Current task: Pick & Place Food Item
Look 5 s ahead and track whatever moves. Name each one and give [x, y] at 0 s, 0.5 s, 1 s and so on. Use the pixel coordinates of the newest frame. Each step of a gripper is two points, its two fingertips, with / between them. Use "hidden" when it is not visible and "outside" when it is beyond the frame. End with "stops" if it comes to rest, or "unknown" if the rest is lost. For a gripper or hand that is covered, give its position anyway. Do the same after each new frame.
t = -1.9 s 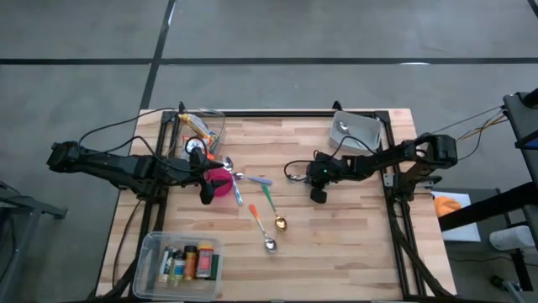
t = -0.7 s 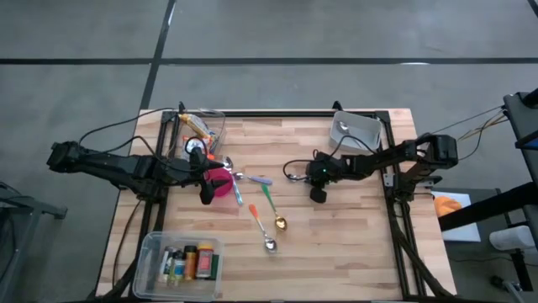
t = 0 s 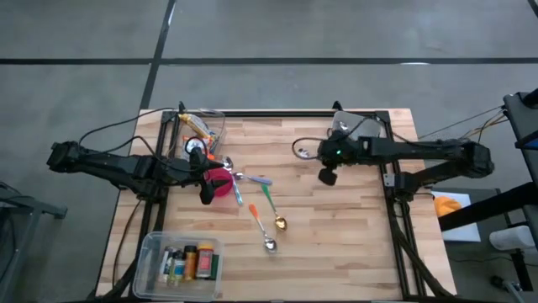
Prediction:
silver spoon: [317, 156] [350, 135] [357, 133] [352, 135] [352, 137] [348, 140] stops
robot's right gripper: [316, 159]/[316, 158] [345, 141]/[346, 140] [354, 134]/[355, 133] [350, 136]/[351, 135] [348, 138]/[350, 136] [347, 136]/[352, 132] [343, 125]/[347, 123] [326, 154]/[329, 150] [308, 181]/[312, 177] [288, 203]/[293, 199] [274, 210]/[279, 205]

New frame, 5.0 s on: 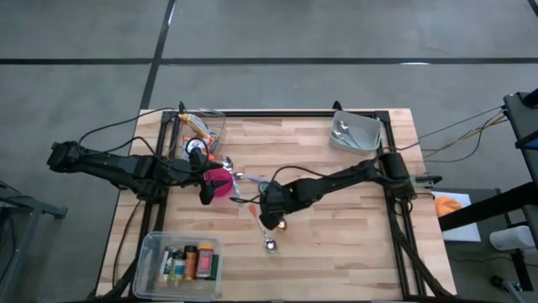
green-handled gold spoon: [274, 208] [275, 207] [276, 207] [277, 207] [279, 206] [281, 203] [289, 194] [314, 166] [348, 145] [356, 138] [356, 134]
robot's right gripper: [274, 210]/[279, 205] [272, 213]/[277, 208] [276, 213]/[281, 208] [281, 212]/[285, 207] [283, 210]/[283, 209] [282, 210]/[283, 209] [290, 199]/[290, 199] [317, 170]/[318, 170] [351, 149]/[352, 148] [360, 135]/[361, 134] [360, 140]/[360, 140]

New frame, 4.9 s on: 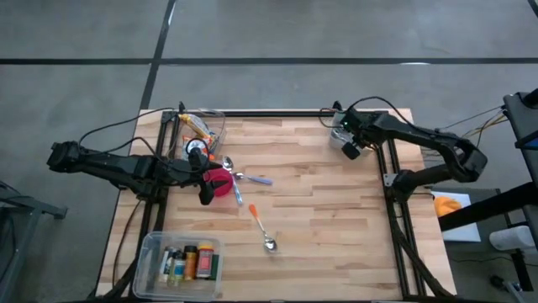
robot's right gripper: [360, 139]/[361, 138] [357, 144]/[358, 143] [358, 137]/[358, 136] [357, 140]/[358, 139] [355, 142]/[360, 136] [349, 126]/[356, 120] [324, 135]/[328, 129] [301, 154]/[302, 146] [276, 172]/[277, 164] [250, 177]/[251, 169] [242, 182]/[244, 174]

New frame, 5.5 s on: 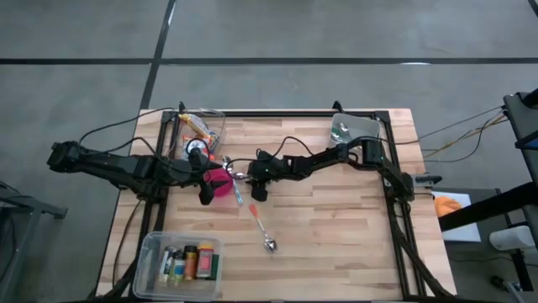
lavender-handled spoon: [253, 178] [253, 178] [253, 178] [258, 171] [264, 164] [290, 155] [329, 146] [350, 136] [357, 132] stops
robot's right gripper: [246, 182]/[247, 174] [247, 179]/[247, 177] [247, 179]/[248, 177] [248, 179]/[248, 178] [254, 170]/[255, 169] [278, 152]/[279, 150] [320, 146]/[321, 145] [347, 135]/[349, 134] [353, 134]/[354, 133] [349, 135]/[350, 134] [349, 139]/[351, 136]

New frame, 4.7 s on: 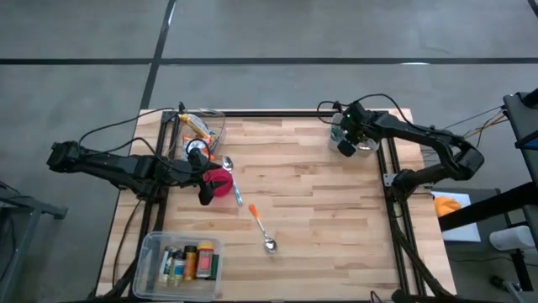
robot's right gripper: [349, 137]/[350, 135] [349, 139]/[351, 136] [347, 141]/[350, 136] [344, 135]/[352, 127] [332, 132]/[340, 124] [317, 174]/[318, 162] [301, 216]/[295, 202] [287, 233]/[281, 219] [289, 243]/[280, 230] [284, 247]/[276, 234] [280, 255]/[272, 242]

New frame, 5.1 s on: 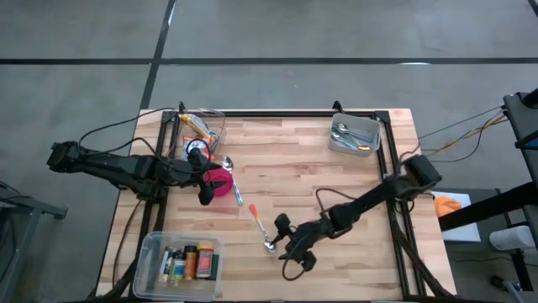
orange-handled spoon: [263, 229] [263, 229] [262, 228] [262, 228] [262, 228] [261, 226] [260, 221] [259, 212] [268, 191] [294, 165] [328, 137]
robot's right gripper: [279, 258]/[270, 245] [271, 263]/[263, 252] [271, 251]/[265, 239] [273, 248]/[267, 237] [272, 249]/[266, 238] [270, 245]/[268, 241] [269, 242]/[269, 241] [265, 232]/[265, 232] [271, 214]/[271, 213] [293, 190]/[293, 190] [323, 149]/[323, 149]

